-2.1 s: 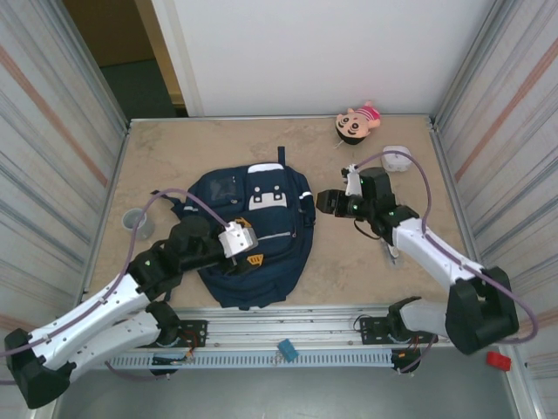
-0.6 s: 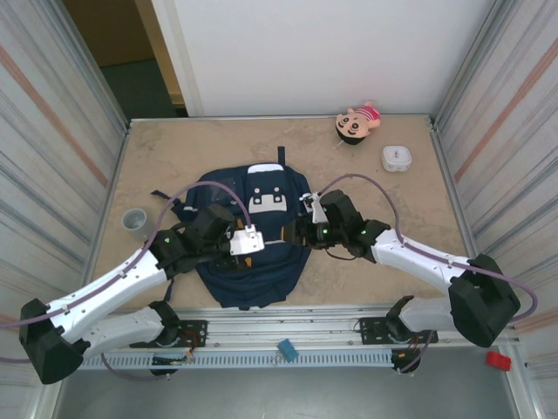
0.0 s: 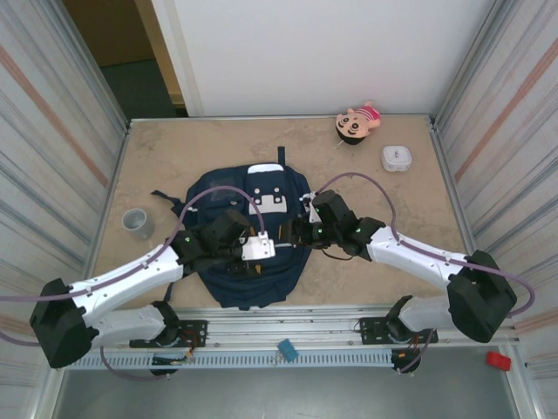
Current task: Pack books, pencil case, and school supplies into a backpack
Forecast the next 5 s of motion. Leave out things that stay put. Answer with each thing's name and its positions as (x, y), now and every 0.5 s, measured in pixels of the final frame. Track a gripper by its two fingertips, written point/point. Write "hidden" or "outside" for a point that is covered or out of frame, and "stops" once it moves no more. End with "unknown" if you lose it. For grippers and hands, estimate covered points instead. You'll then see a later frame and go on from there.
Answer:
robot's left gripper: (255, 234)/(259, 262) (263, 239)/(267, 268) (262, 246)/(263, 250) (251, 246)/(252, 246) (251, 244)/(251, 245) (249, 242)/(250, 243) (249, 242)/(249, 243) (247, 240)/(248, 241) (247, 239)/(247, 240) (246, 238)/(246, 239) (261, 236)/(261, 237)
robot's right gripper: (281, 232)/(294, 235) (287, 225)/(301, 229) (292, 223)/(305, 226) (296, 214)/(309, 211) (277, 231)/(284, 223) (281, 234)/(284, 231) (280, 235)/(283, 231) (282, 233)/(283, 232) (279, 241)/(282, 237) (283, 238)/(284, 238) (278, 241)/(278, 241)

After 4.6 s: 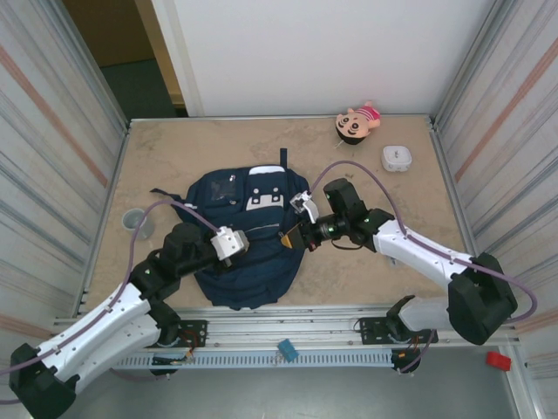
navy blue backpack: (248, 234) (254, 230) (260, 226) (264, 223) (265, 223) (269, 223) (273, 225) stops
robot's left gripper: (247, 237)/(247, 238) (267, 234)/(267, 235) (258, 216)/(271, 240) (249, 225)/(259, 245) (252, 236)/(254, 241) (268, 238)/(268, 239) (264, 232)/(265, 233) (258, 239)/(258, 240) (257, 239)/(257, 240) (256, 226)/(259, 233) (236, 213)/(247, 217)
robot's right gripper: (283, 239)/(283, 238) (279, 240)/(279, 240) (297, 232)/(297, 232) (298, 233)/(299, 233) (299, 232)/(299, 232) (285, 241)/(285, 241) (285, 236)/(295, 228) (295, 231)/(311, 206) (283, 234)/(289, 215) (284, 222)/(284, 221) (283, 213)/(284, 212)

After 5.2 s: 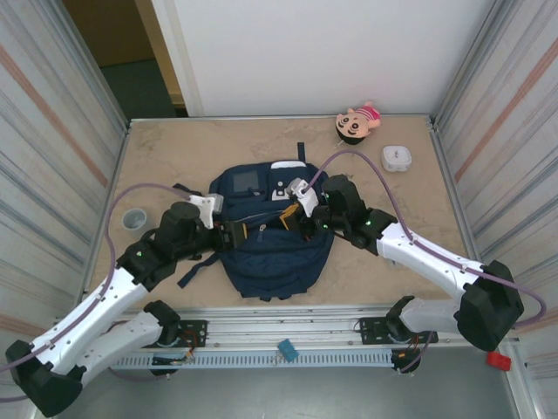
robot's left gripper: (236, 226)/(246, 226) (249, 231)/(262, 231) (252, 232)/(265, 233) (256, 231)/(260, 231) (242, 232)/(243, 232) (247, 235)/(248, 235) (255, 237)/(255, 237) (241, 230)/(241, 230) (238, 228)/(239, 228) (228, 216)/(242, 221) (219, 226)/(241, 223)
robot's right gripper: (282, 214)/(282, 213) (279, 216)/(280, 215) (277, 216)/(277, 216) (277, 216)/(277, 215) (285, 209)/(286, 209) (273, 230)/(282, 212) (262, 231)/(268, 217) (264, 226)/(264, 225) (268, 230)/(269, 229) (270, 227)/(270, 225) (290, 212)/(308, 199)

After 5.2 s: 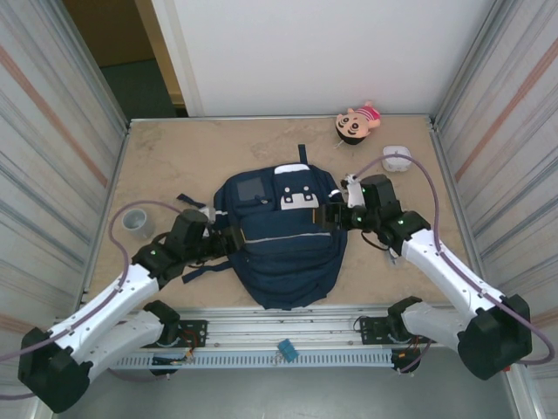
navy blue backpack: (281, 233) (281, 231) (271, 223) (266, 218) (261, 214) (261, 214) (261, 214) (261, 214) (263, 216) (272, 226) (275, 237)
clear plastic stationery case: (389, 247) (389, 247) (386, 247) (383, 248) (379, 249) (378, 243) (374, 225) (368, 203) (364, 202) (344, 207) (308, 232)
robot's left gripper: (222, 241)/(241, 234) (223, 241)/(242, 231) (204, 212)/(224, 200) (198, 212)/(217, 201) (199, 214)/(219, 202) (203, 213)/(221, 203) (262, 210)/(281, 227) (260, 214)/(276, 237) (263, 208)/(263, 209) (283, 219)/(284, 220) (273, 207)/(274, 208)
robot's right gripper: (315, 212)/(338, 210) (305, 227)/(324, 231) (298, 193)/(319, 196) (379, 222)/(403, 238) (367, 238)/(391, 250) (371, 248)/(386, 254) (365, 210)/(377, 215) (359, 205)/(370, 209) (359, 206)/(370, 207) (338, 213)/(348, 207) (303, 245)/(308, 228)

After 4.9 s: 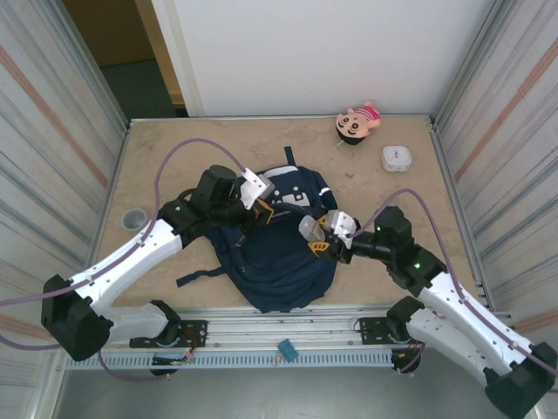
clear plastic stationery case: (313, 230) (279, 244) (272, 239) (276, 237) (279, 237) (282, 237) (284, 236) (286, 236) hidden hidden hidden
robot's left gripper: (272, 207)/(273, 208) (277, 210)/(278, 211) (277, 209)/(278, 209) (279, 215)/(279, 216) (261, 218)/(272, 236) (229, 231)/(246, 248) (243, 234)/(251, 245) (255, 247)/(255, 247) (254, 247)/(254, 247) (253, 247)/(254, 247) (260, 252)/(260, 253)
robot's right gripper: (310, 239)/(316, 223) (288, 247)/(288, 229) (287, 236)/(289, 217) (303, 229)/(312, 205) (302, 216)/(303, 215) (309, 207)/(309, 206) (309, 208)/(309, 207) (309, 211)/(314, 196) (310, 226)/(323, 223) (287, 240)/(295, 246) (284, 233)/(285, 234)

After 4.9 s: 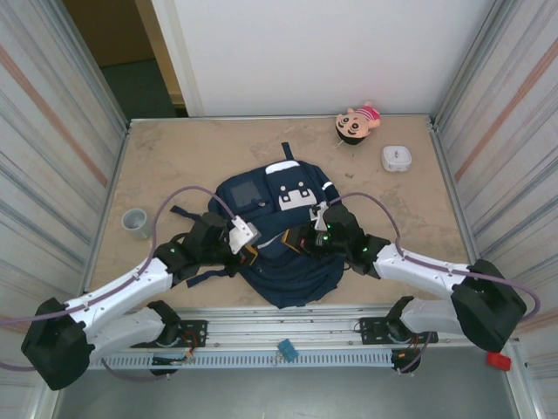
navy blue backpack: (282, 231) (283, 221) (300, 216) (300, 216) (296, 223) (295, 225) (295, 225) (295, 225) (293, 227) stops
robot's left gripper: (257, 251)/(257, 251) (278, 253)/(281, 258) (272, 227)/(280, 251) (289, 225)/(291, 239) (285, 240)/(285, 241) (288, 240)/(289, 241) (288, 240)/(288, 241) (288, 237)/(288, 238) (281, 235)/(281, 235) (296, 234)/(300, 250) (289, 242)/(289, 244)
robot's right gripper: (283, 236)/(284, 236) (288, 222)/(289, 223) (311, 217)/(312, 217) (310, 219)/(311, 219) (311, 207)/(317, 210) (314, 236)/(325, 232) (299, 249)/(311, 245) (306, 243)/(307, 243) (318, 237)/(319, 237) (308, 248)/(309, 248) (326, 235)/(327, 235)

